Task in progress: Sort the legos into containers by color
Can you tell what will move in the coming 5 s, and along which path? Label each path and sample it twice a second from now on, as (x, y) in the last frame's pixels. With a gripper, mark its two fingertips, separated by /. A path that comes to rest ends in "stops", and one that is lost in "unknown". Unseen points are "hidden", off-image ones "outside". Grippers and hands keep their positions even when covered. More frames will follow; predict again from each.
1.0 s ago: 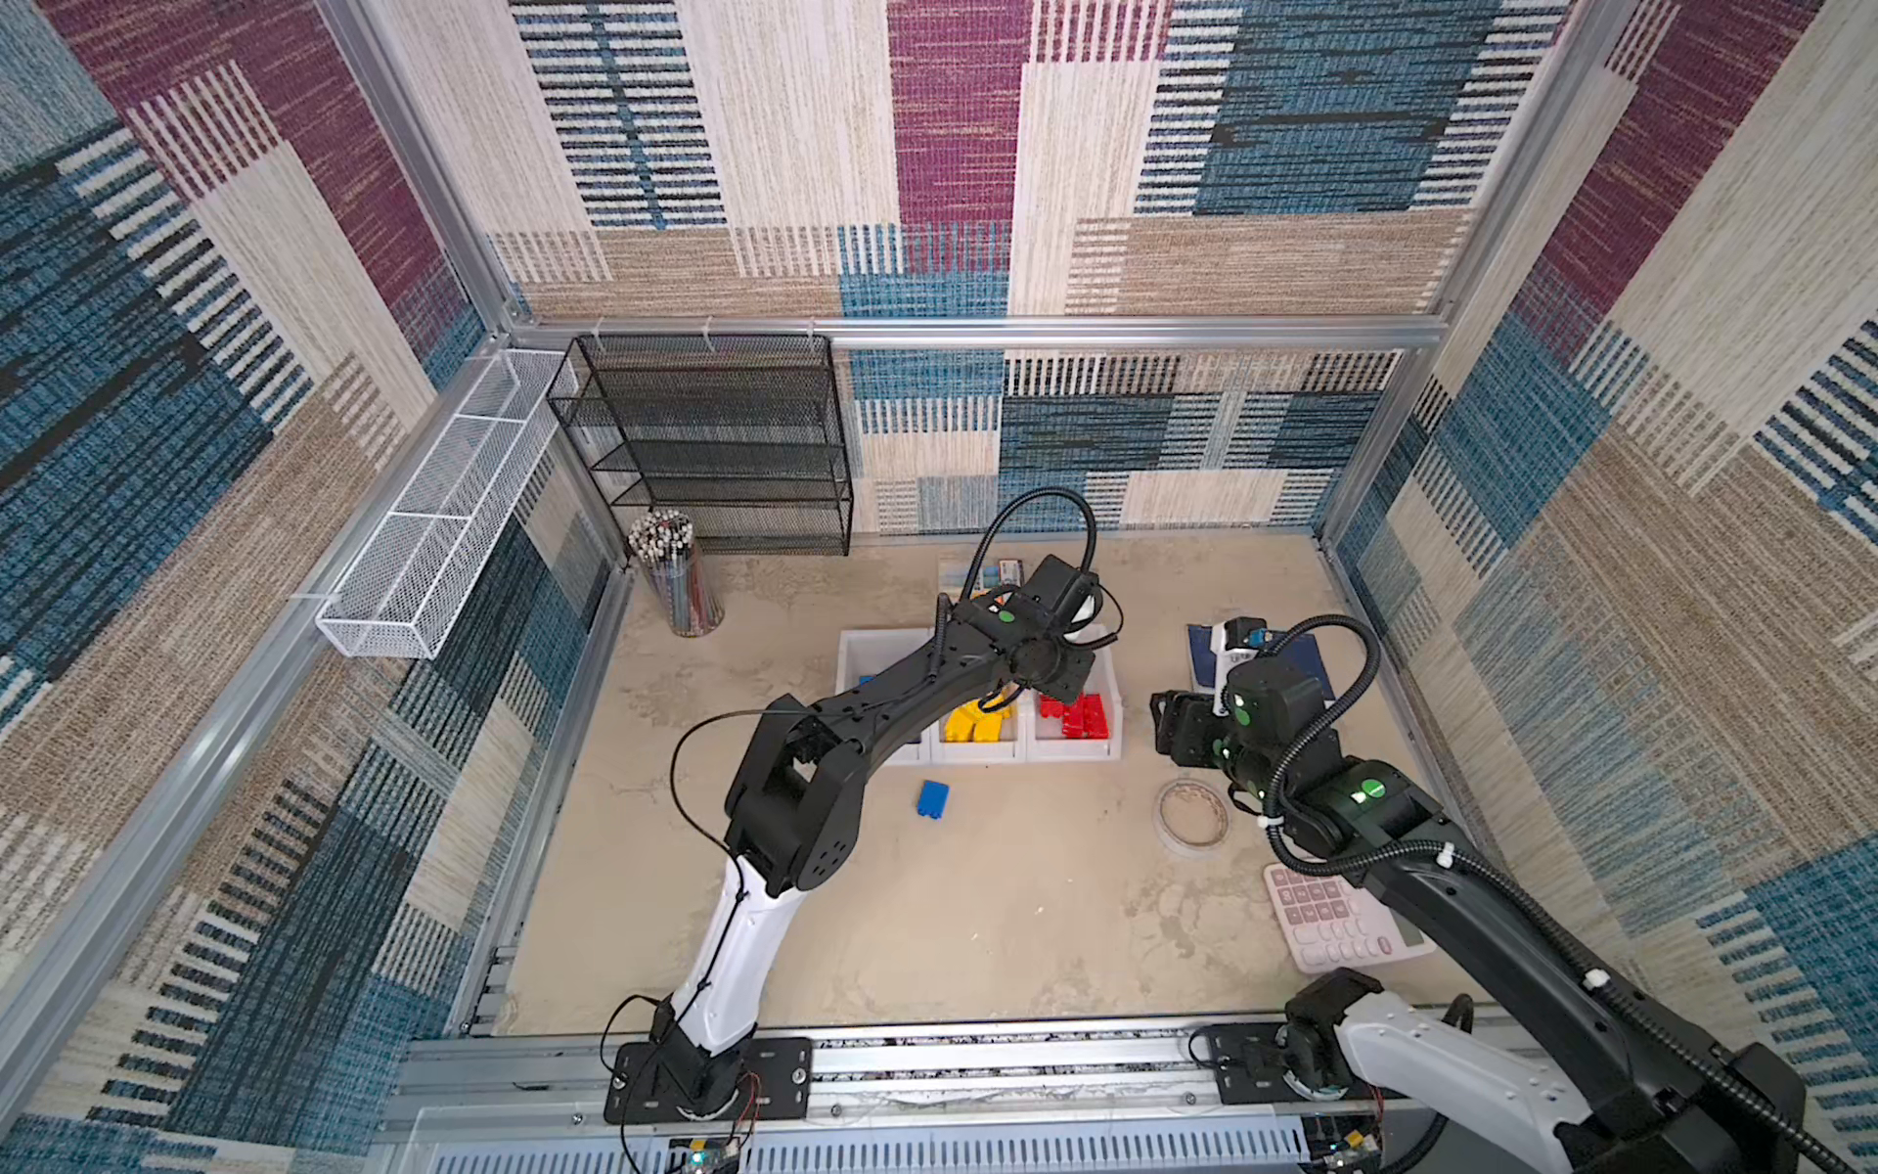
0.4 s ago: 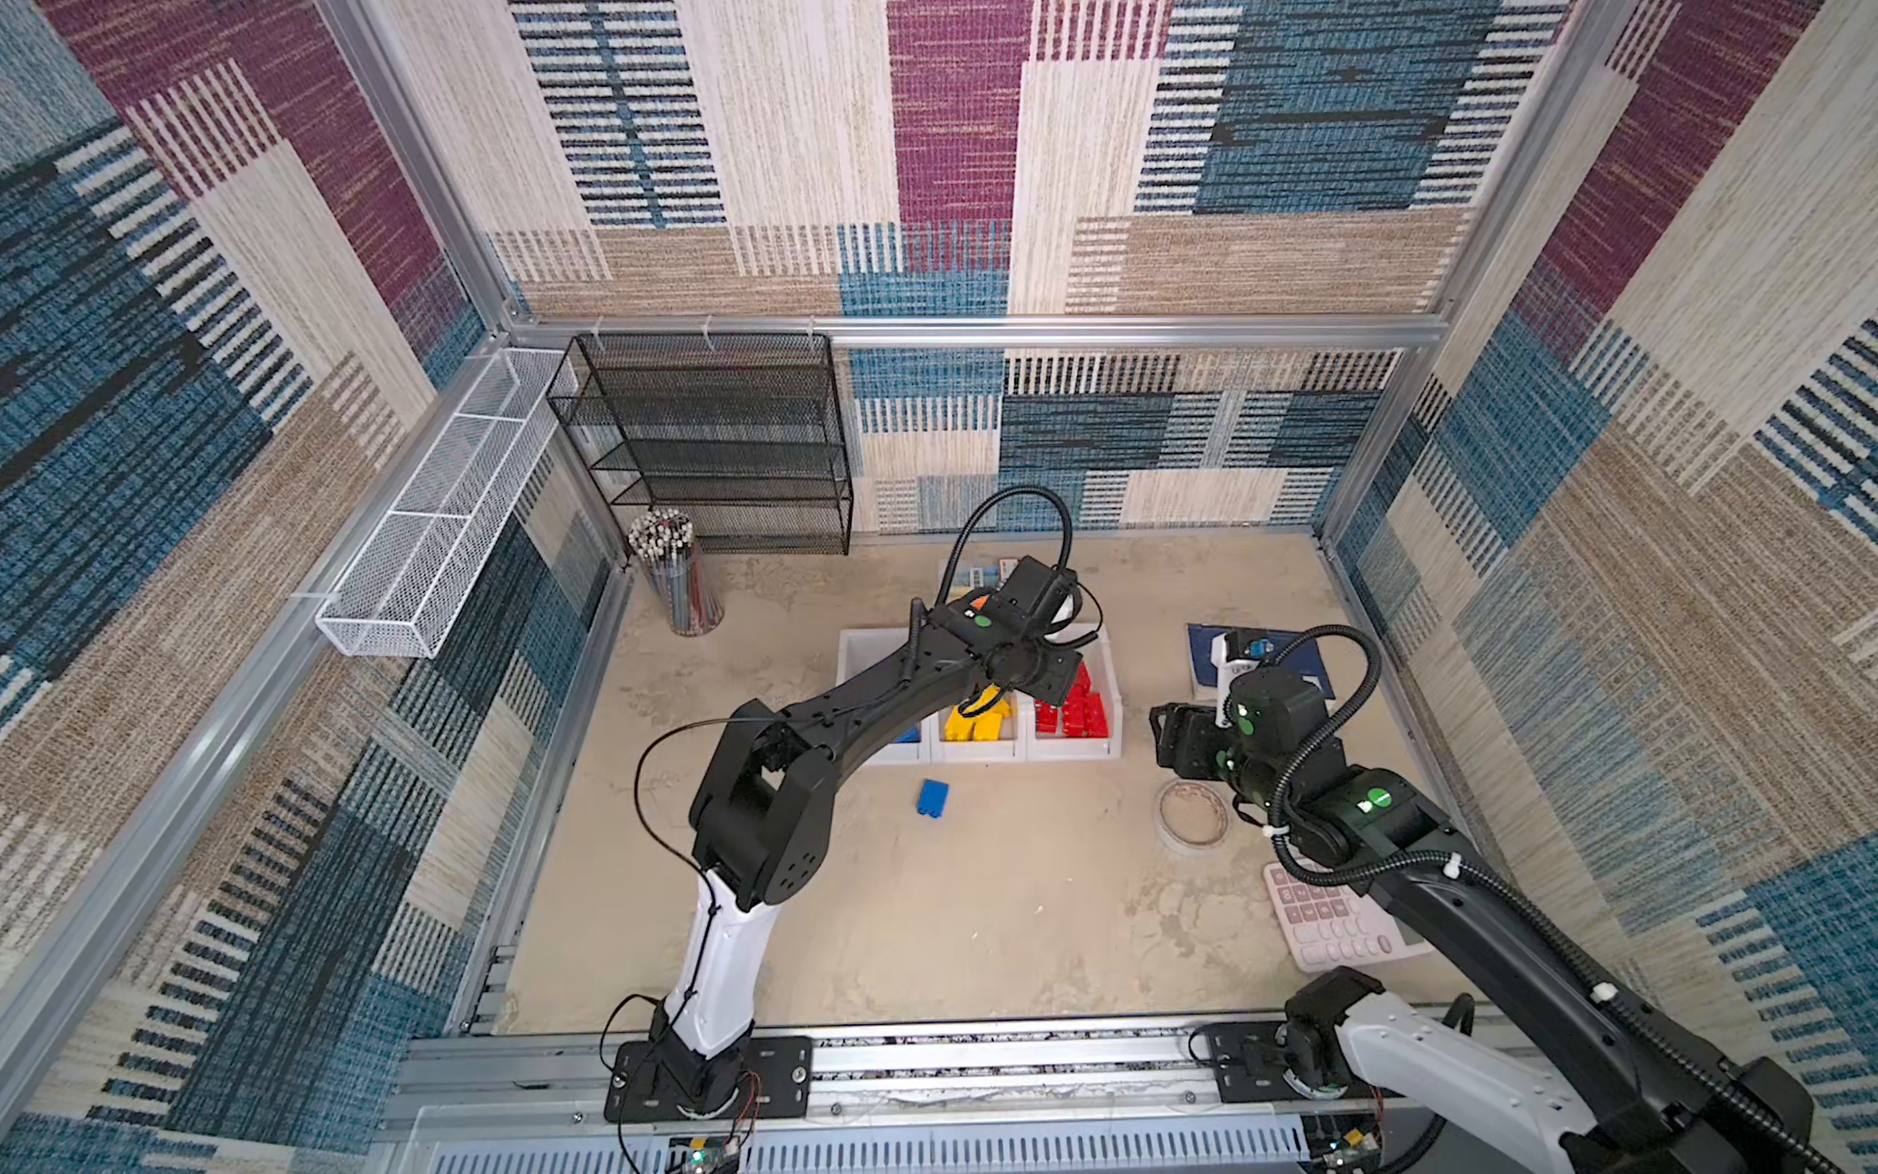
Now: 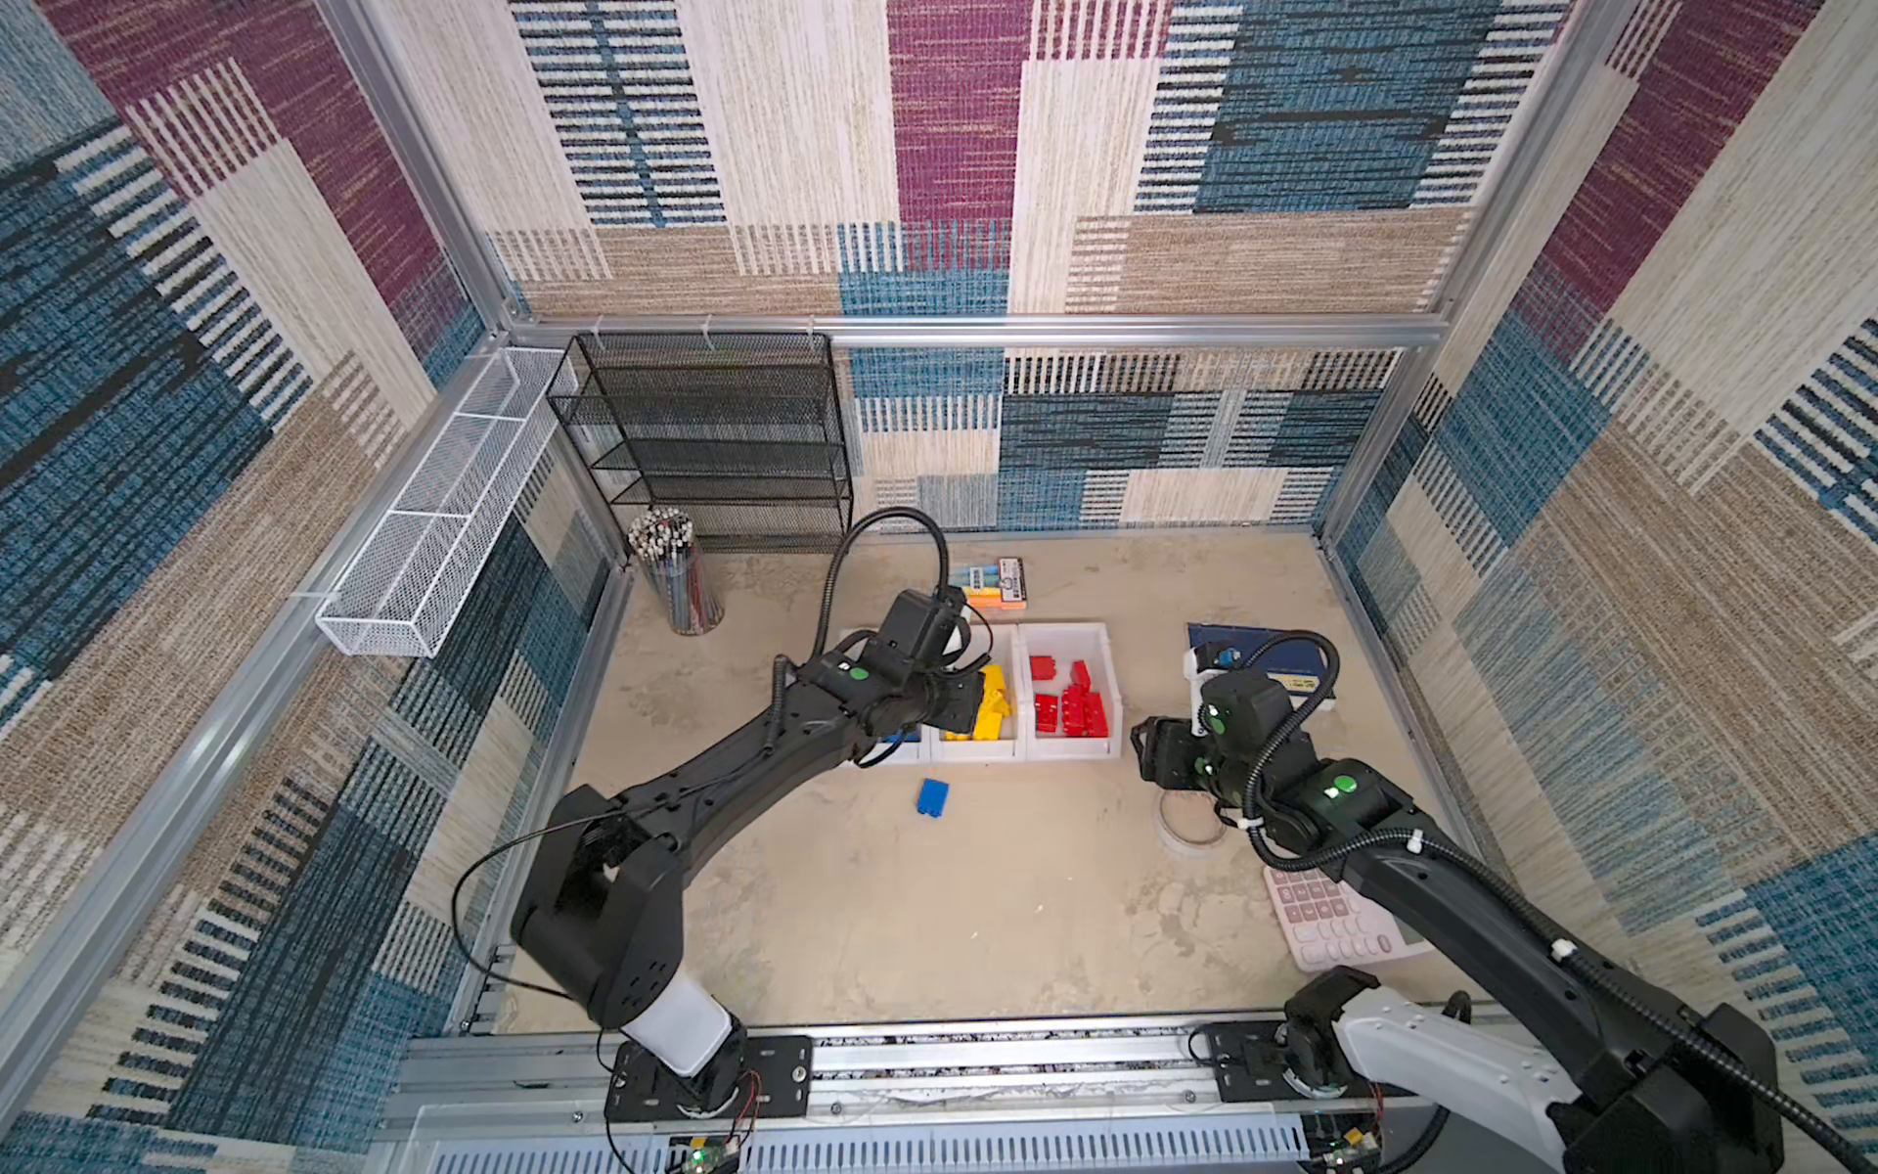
blue lego brick: (930, 798) (930, 798) (930, 798) hidden hidden hidden (901, 728) stops
robot's left gripper: (940, 686)/(984, 697) (835, 767)/(884, 767) (810, 802)/(860, 798) (800, 819)/(849, 814) (797, 823)/(847, 818) (793, 822)/(844, 817) (791, 828)/(841, 822) (787, 826)/(838, 819) (705, 761)/(789, 747) (668, 749)/(744, 730) (707, 706)/(777, 701)
robot's right gripper: (1132, 734)/(1183, 737) (1008, 770)/(1058, 765) (924, 791)/(975, 781) (913, 796)/(956, 787) (925, 793)/(951, 789) (908, 769)/(932, 763) (868, 677)/(901, 668) (913, 662)/(973, 648) (1210, 682)/(1289, 705) (1234, 702)/(1315, 716) (1221, 683)/(1296, 690)

